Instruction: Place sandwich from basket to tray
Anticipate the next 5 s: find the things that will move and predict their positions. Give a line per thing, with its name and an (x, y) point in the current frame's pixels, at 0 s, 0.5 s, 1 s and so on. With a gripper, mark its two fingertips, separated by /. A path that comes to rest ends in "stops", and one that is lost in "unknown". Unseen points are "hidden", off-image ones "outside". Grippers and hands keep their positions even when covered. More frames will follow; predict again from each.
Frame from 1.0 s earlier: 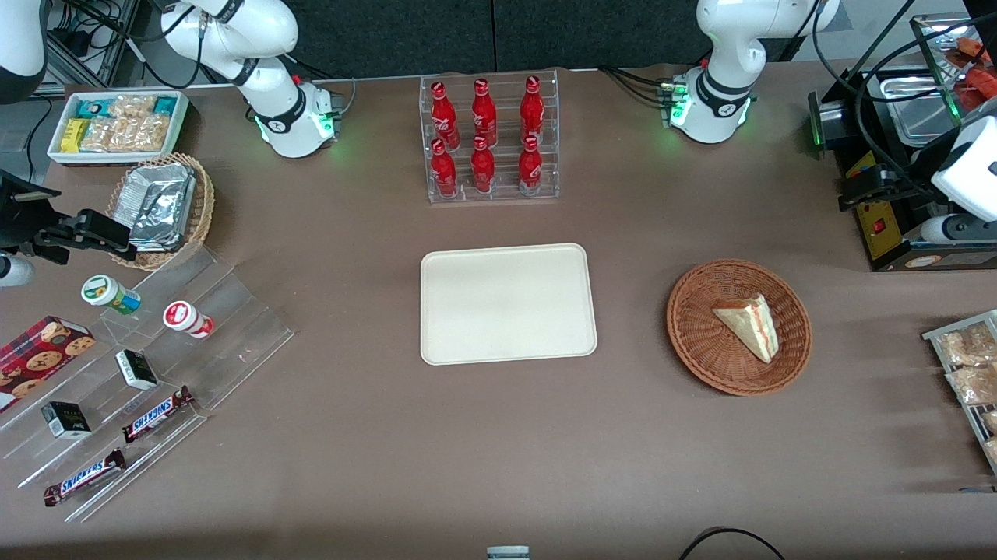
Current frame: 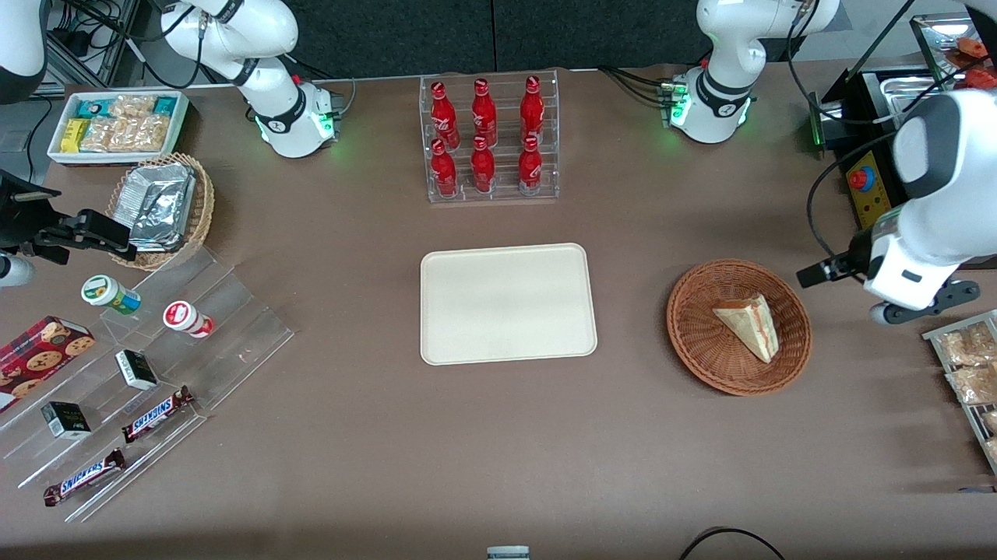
triangular sandwich: (749, 325) (749, 325) (749, 325) (749, 325) (749, 327) (740, 323) (720, 311) (660, 306) (525, 314) (501, 311) (503, 311)
gripper: (803, 282)/(852, 265) (772, 308)/(807, 281) (754, 312)/(786, 287) (746, 321)/(777, 296) (735, 323)/(764, 301) (738, 315)/(749, 309) (742, 287)/(749, 283) (647, 276)/(655, 274) (517, 280)/(524, 279) (493, 286)/(500, 285) (499, 292)/(505, 292)

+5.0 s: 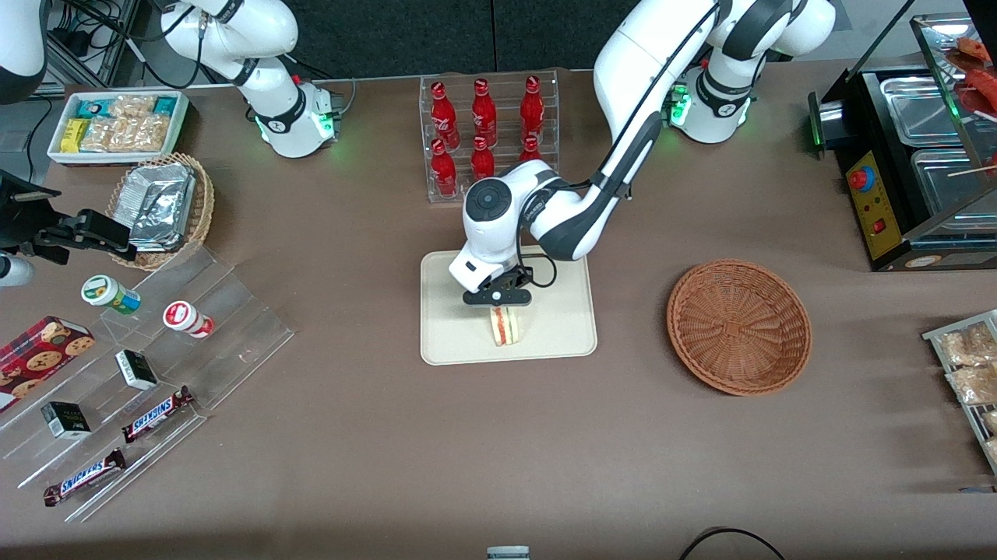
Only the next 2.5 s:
gripper: (499, 292)/(505, 292) (487, 290)/(518, 289) (505, 286)/(551, 277) (605, 274)/(658, 258) (750, 234)/(811, 226) (815, 199)/(879, 197)

